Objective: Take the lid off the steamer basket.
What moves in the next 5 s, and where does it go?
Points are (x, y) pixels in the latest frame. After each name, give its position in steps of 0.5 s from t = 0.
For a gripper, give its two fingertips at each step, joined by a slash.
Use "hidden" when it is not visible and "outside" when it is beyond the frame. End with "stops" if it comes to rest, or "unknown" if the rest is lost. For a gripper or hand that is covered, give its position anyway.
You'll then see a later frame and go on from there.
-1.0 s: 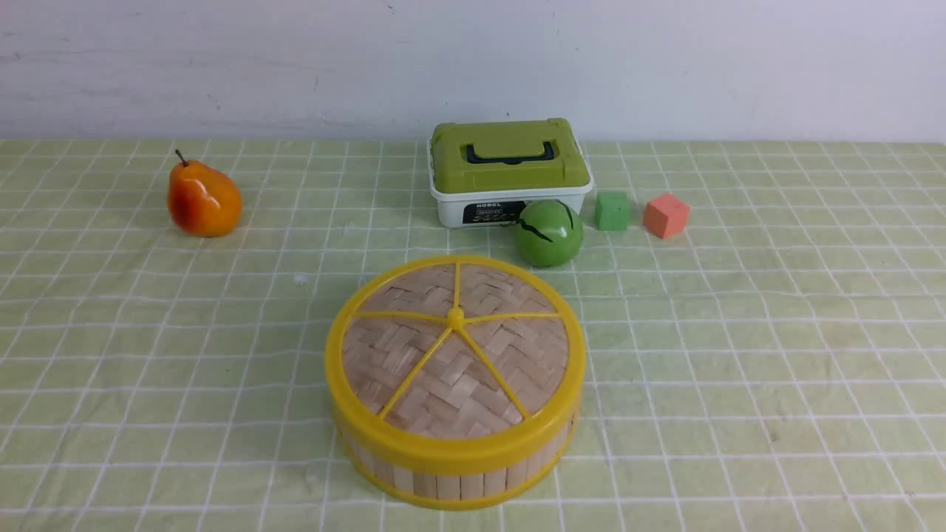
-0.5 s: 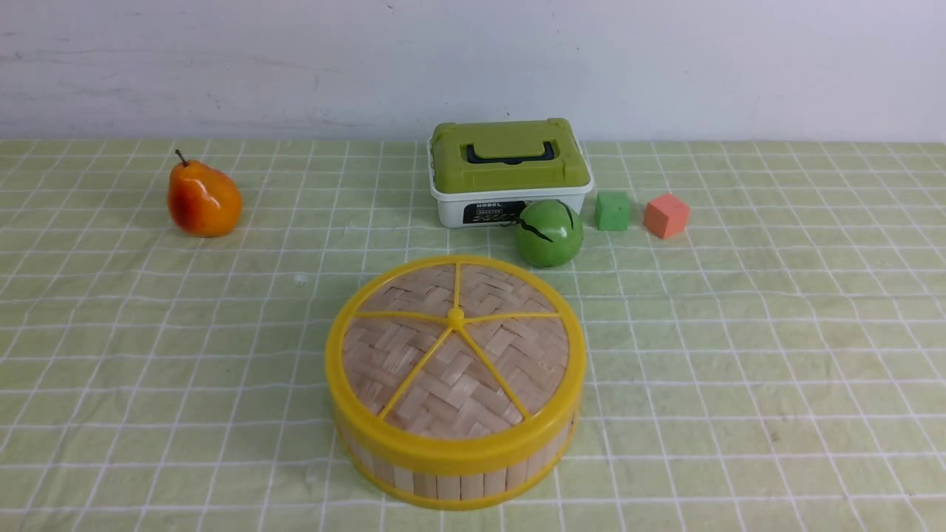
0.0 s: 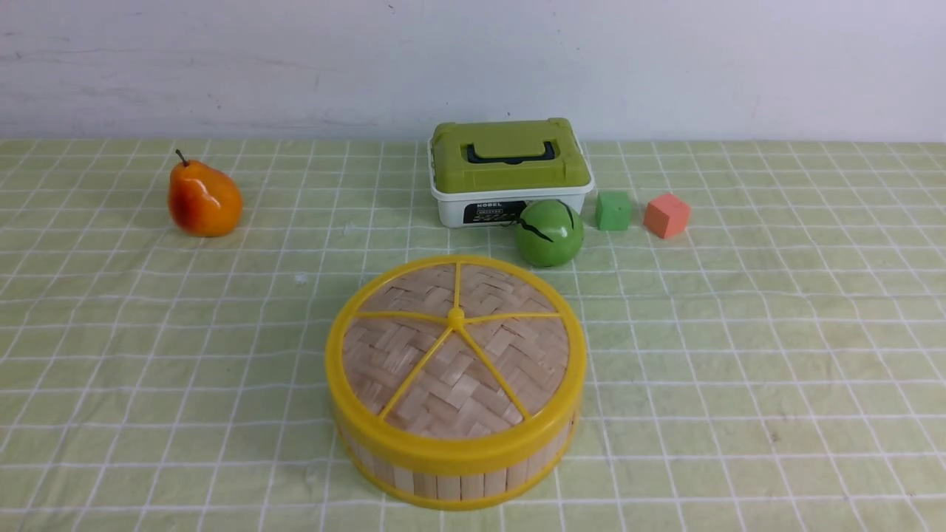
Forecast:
robot's right gripper: outside outside outside outside outside outside (891, 319)/(894, 318) (587, 287)/(592, 282) (444, 305)/(482, 275) (440, 321)/(458, 308) (452, 306)/(461, 300)

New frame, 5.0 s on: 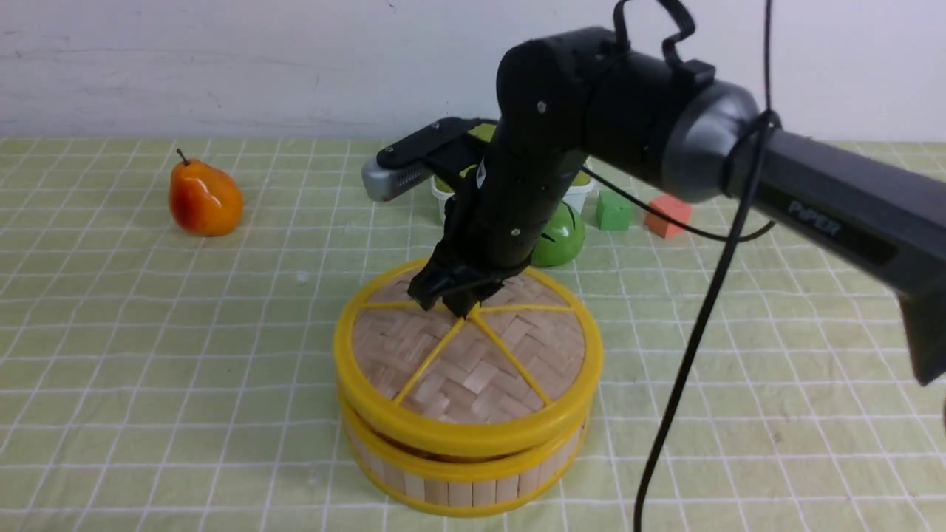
yellow-rimmed woven steamer lid: (469, 353) (667, 248) (770, 380) (742, 393) stops
robot's right gripper: (452, 306)/(461, 300) (651, 190)/(662, 182) (763, 335)/(774, 332) (727, 342)/(774, 330) (907, 236)/(914, 234) outside outside outside outside outside outside

